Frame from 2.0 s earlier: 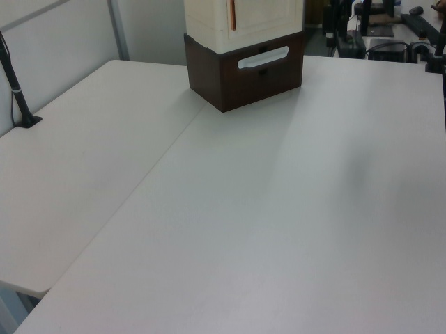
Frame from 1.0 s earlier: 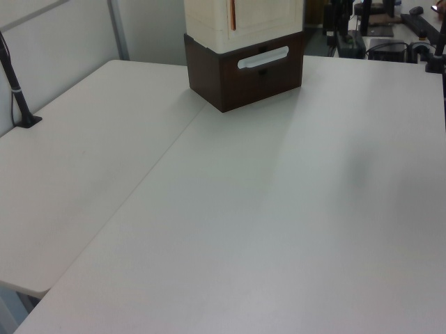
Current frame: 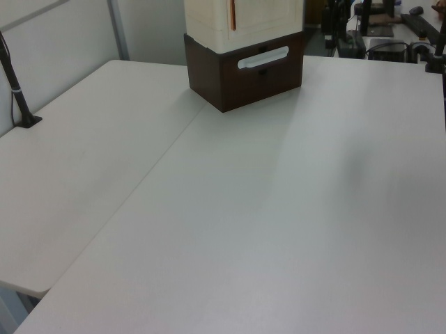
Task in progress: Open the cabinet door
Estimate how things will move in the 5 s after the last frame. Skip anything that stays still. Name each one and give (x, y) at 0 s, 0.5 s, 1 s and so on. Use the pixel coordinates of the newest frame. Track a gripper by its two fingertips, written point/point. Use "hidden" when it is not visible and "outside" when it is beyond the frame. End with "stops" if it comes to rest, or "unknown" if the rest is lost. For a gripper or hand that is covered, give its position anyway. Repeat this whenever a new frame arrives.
gripper: (341, 39)/(330, 49) (334, 37)/(323, 47) (313, 32)/(301, 40) (283, 15)/(265, 20) (261, 0)/(240, 2) (253, 6)/(232, 9) (257, 5)/(236, 8) (257, 6)/(236, 9) (255, 8)/(234, 12) (251, 5)/(230, 11) (251, 7)/(231, 13)

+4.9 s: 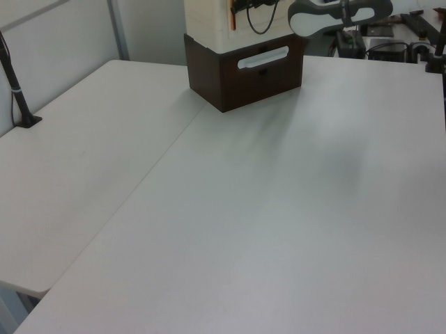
gripper: (251, 6)/(231, 11) (250, 9)/(232, 15) (244, 10)/(232, 15) (242, 11)/(232, 15) (244, 11)/(232, 15) (240, 5)/(227, 10) (236, 6)/(224, 11) (236, 4)/(225, 10) (241, 2)/(229, 7) (234, 5)/(230, 7) (233, 6)/(230, 7)

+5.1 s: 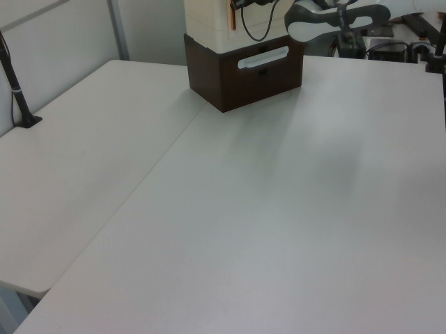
gripper: (233, 6)/(230, 7) (238, 3)/(229, 7) (242, 1)/(228, 8) outside/(227, 6) (240, 3)/(227, 11) (239, 8)/(227, 15) (238, 8)/(229, 14) (234, 10)/(228, 13) (232, 11)/(229, 13) (235, 13)/(231, 15) (243, 19)/(239, 20)

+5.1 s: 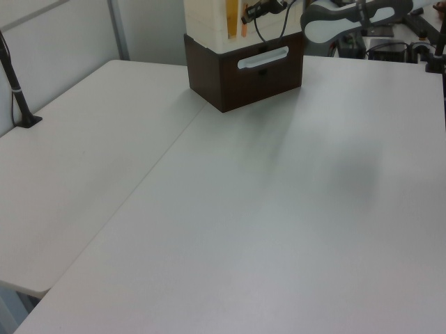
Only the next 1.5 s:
cream cabinet door with brown handle: (267, 9) (274, 12) stops
gripper: (244, 20)/(241, 21) (270, 35)/(266, 36) (315, 59)/(300, 68) (337, 32)/(320, 39)

